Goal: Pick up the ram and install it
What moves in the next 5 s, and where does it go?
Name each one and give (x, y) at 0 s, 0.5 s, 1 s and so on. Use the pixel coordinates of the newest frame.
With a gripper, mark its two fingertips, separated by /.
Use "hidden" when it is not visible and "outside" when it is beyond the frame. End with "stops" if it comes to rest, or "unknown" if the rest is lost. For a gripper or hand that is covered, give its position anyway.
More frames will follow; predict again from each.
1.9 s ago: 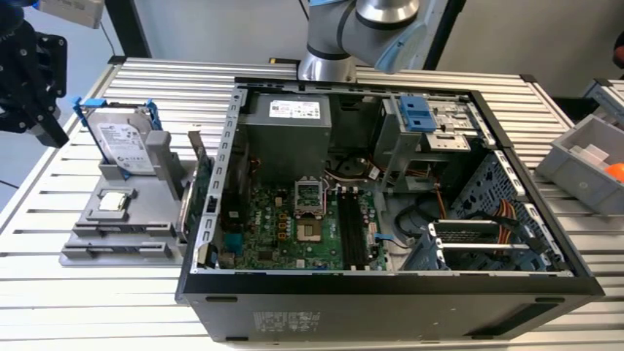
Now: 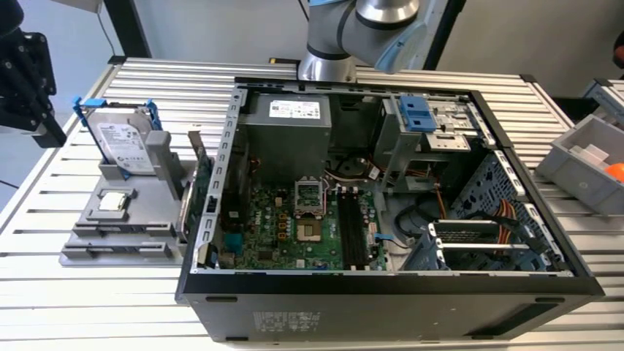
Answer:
gripper: (55, 142)/(55, 142) (55, 142)/(55, 142) (55, 142)/(55, 142) (55, 142)/(55, 142) (60, 107)/(35, 165) (60, 107)/(35, 165) (60, 107)/(35, 165) (60, 107)/(35, 165) (62, 107)/(35, 165) (66, 110)/(34, 168) (69, 113)/(36, 171)

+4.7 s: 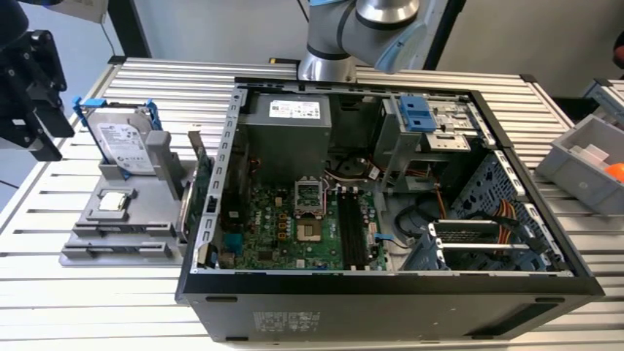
gripper: (67, 111)/(35, 169) (70, 114)/(36, 172) (72, 117)/(39, 175) (74, 120)/(42, 178) (77, 123)/(45, 180) (78, 125)/(47, 182) (80, 128)/(49, 185) (82, 131)/(52, 188) (84, 135)/(55, 191) stops

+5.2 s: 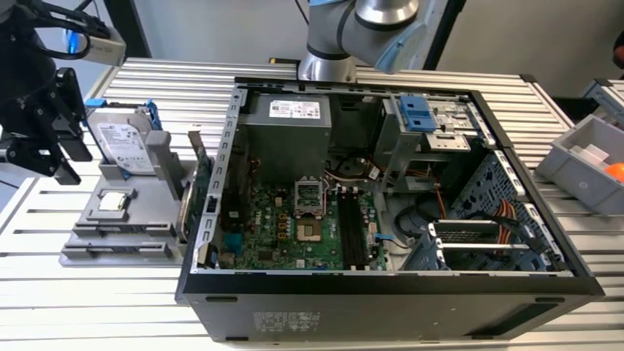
gripper: (86, 138)/(57, 194) (88, 141)/(60, 198) (91, 146)/(63, 202) (93, 149)/(66, 205) (94, 153)/(67, 209) (95, 157)/(69, 212) (96, 161)/(70, 216) (98, 165)/(72, 220) (99, 168)/(74, 224) (100, 172)/(76, 227) (101, 175)/(77, 230)

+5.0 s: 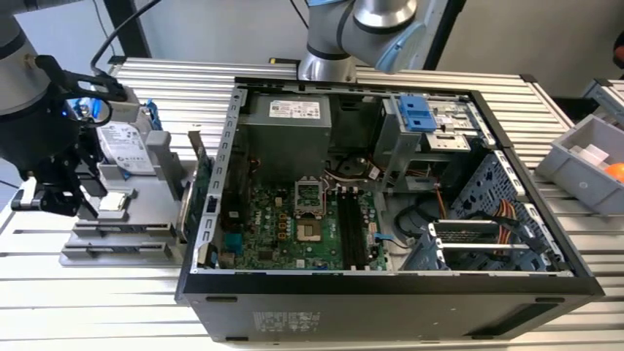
gripper: (101, 175)/(77, 230) (102, 179)/(78, 234) (103, 183)/(79, 238) (104, 187)/(80, 243) (105, 192)/(81, 248) (107, 197)/(83, 253) (108, 200)/(85, 256) (110, 204)/(87, 259) (112, 208)/(89, 264) (114, 211)/(92, 267) (118, 215)/(96, 270)

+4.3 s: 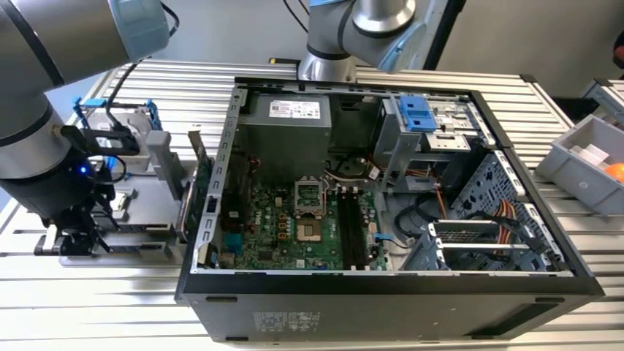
gripper: (113, 210)/(90, 266) (116, 214)/(94, 269) (119, 216)/(98, 271) (122, 219)/(101, 273) (123, 220)/(103, 274) (124, 222)/(104, 276) (125, 222)/(105, 276) (125, 222)/(105, 276) (119, 251)/(119, 251) stops

